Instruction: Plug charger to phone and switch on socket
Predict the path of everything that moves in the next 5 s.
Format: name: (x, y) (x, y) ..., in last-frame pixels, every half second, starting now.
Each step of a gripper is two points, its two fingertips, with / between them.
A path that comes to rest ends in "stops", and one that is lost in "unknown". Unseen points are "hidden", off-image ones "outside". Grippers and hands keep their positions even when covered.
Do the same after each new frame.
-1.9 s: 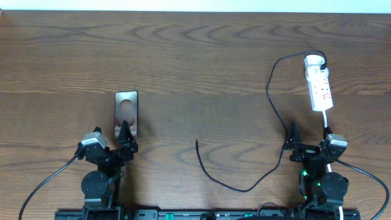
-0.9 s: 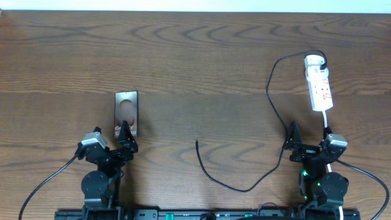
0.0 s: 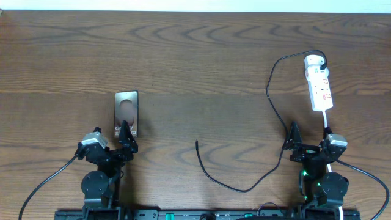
robot's left gripper: (101, 127)/(126, 122) (99, 126)/(125, 121) (78, 99)/(109, 92) (93, 84)/(119, 81) (96, 90)/(127, 87) (106, 103)/(135, 101) (112, 106)/(139, 105) (107, 107)/(135, 105) (110, 107)/(137, 105) (112, 113)/(139, 111) (113, 115)/(139, 113)

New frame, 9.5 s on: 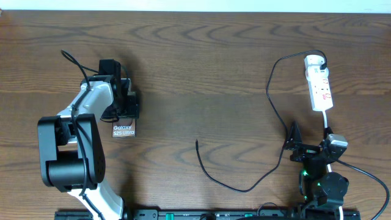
Galaxy smartphone: (124, 114) (123, 112) (123, 110) (125, 104) (132, 91) (137, 81) (137, 81) (137, 81) (133, 86) (128, 93) (123, 100)
robot's left gripper: (117, 114)/(136, 114) (117, 114)/(136, 114) (117, 114)/(136, 114) (113, 92)/(134, 92) (128, 91)/(138, 75) (138, 89)/(136, 66) (139, 89)/(136, 66) (140, 89)/(136, 66) (135, 91)/(134, 68) (114, 111)/(118, 88) (109, 114)/(113, 92)
robot's right gripper: (295, 122)/(326, 128) (295, 122)/(326, 128) (295, 122)/(326, 128) (295, 122)/(326, 128) (295, 122)/(326, 128) (295, 122)/(326, 128) (295, 122)/(326, 128) (295, 122)/(326, 128) (295, 122)/(326, 128) (295, 122)/(326, 128) (290, 119)/(321, 118)

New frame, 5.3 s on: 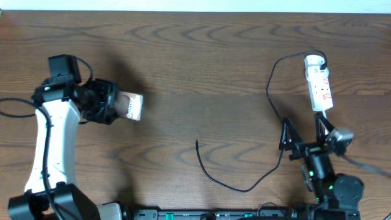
Galaxy smartphone: (120, 104) (122, 102) (124, 101) (133, 101) (143, 101) (149, 102) (152, 103) (156, 104) (157, 104) (159, 103) (170, 89)
robot's left gripper: (117, 110)/(122, 89) (122, 107)/(127, 86) (121, 107)/(126, 86) (128, 108)/(132, 86) (142, 109)/(145, 88) (148, 110)/(152, 89) (148, 111)/(152, 89) (150, 111)/(154, 90) (152, 112)/(157, 90) (152, 111)/(157, 90) (149, 110)/(155, 82)
robot's right gripper: (285, 115)/(314, 111) (246, 81)/(254, 66) (203, 78)/(206, 79) (162, 97)/(170, 97) (156, 100)/(167, 102) (159, 100)/(167, 100) (155, 105)/(162, 104) (156, 105)/(161, 104) (158, 104)/(160, 104) (160, 103)/(160, 103) (168, 95)/(168, 95)

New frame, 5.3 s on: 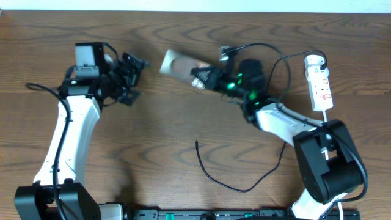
Galaxy smartphone: (185, 69) (205, 35) (175, 53) (164, 65) (161, 66) (159, 67) (142, 69) (111, 74) (108, 83) (109, 88) (109, 89)
robot's left gripper: (139, 86)/(148, 61) (140, 41)/(147, 29) (145, 53)/(145, 39) (144, 58)/(144, 41) (142, 51)/(142, 47) (141, 49)/(141, 48) (132, 48)/(132, 47) (83, 52)/(83, 51) (95, 59)/(95, 58) (97, 61)/(97, 61) (97, 62)/(97, 61)
robot's right gripper: (194, 69)/(194, 69) (213, 39)/(213, 40) (185, 57)/(185, 57) (172, 69)/(172, 69) (167, 72)/(167, 72) (166, 71)/(166, 71) (165, 62)/(168, 78) (170, 74)/(188, 83) (184, 114)/(206, 115) (192, 147)/(207, 148) (192, 147)/(206, 149)

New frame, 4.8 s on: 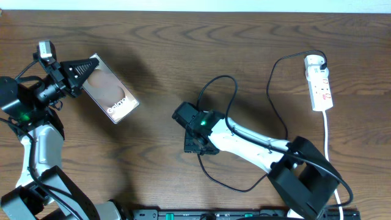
black charger cable: (266, 128) (266, 128) (266, 128) (266, 128) (266, 128) (266, 128) (267, 128) (267, 128) (267, 128) (266, 127) (259, 121)
robot's right gripper: (192, 147)/(206, 148) (191, 147)/(205, 149) (192, 148)/(205, 148) (195, 146)/(207, 147) (195, 148)/(207, 148) (195, 150)/(204, 150) (196, 150)/(202, 150) (198, 150)/(201, 150) (199, 150)/(200, 150) (199, 149)/(199, 149) (186, 136)/(186, 136)

